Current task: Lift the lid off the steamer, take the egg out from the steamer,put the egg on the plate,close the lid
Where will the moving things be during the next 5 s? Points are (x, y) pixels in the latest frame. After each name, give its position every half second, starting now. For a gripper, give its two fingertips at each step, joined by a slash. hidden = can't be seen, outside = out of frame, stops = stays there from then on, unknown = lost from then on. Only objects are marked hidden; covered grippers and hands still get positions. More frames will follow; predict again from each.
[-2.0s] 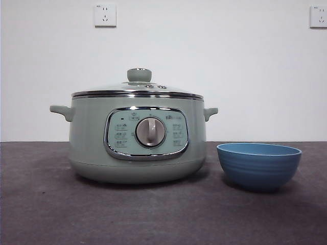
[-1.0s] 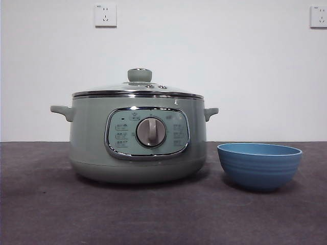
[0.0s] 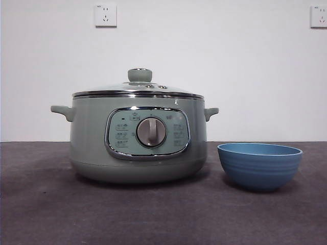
glass lid with green knob: (137, 88) (137, 88) (137, 88) (137, 88) (137, 88) (134, 73) (127, 39) hidden hidden hidden hidden
left gripper: outside outside outside (124, 63)/(154, 51) (130, 82)/(159, 77) (129, 63)/(149, 61) (120, 24)/(141, 20) outside outside outside outside
right gripper: outside outside outside outside outside outside outside (233, 1)/(251, 31) (131, 31)/(171, 56) (116, 112)/(154, 121) (121, 137)/(146, 143)

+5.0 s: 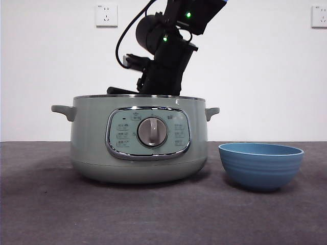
glass lid with green knob: hidden hidden hidden hidden hidden hidden hidden hidden (104, 15) (131, 56) (136, 83)
brown egg: hidden hidden (231, 3) (260, 63) (264, 119) (259, 156) hidden hidden hidden hidden hidden
left gripper: outside outside outside outside outside outside outside outside outside (125, 42)/(146, 40) (131, 72)/(152, 70)
right gripper: (121, 137)/(146, 143) (122, 127)/(146, 133) (215, 3)/(239, 9) (242, 68)/(267, 76) (245, 125)/(271, 129) (239, 162)/(266, 167) (237, 166)/(266, 170) (228, 132)/(261, 135) outside outside outside

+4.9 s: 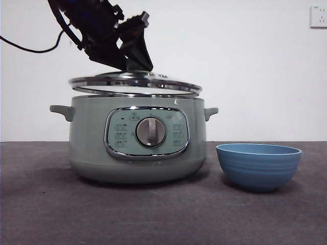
left gripper: (131, 70)/(151, 69) (133, 76)/(153, 75) (133, 80)/(154, 79) (132, 81)/(153, 80) (130, 80)/(154, 77) (119, 41)/(143, 33) outside outside outside outside outside

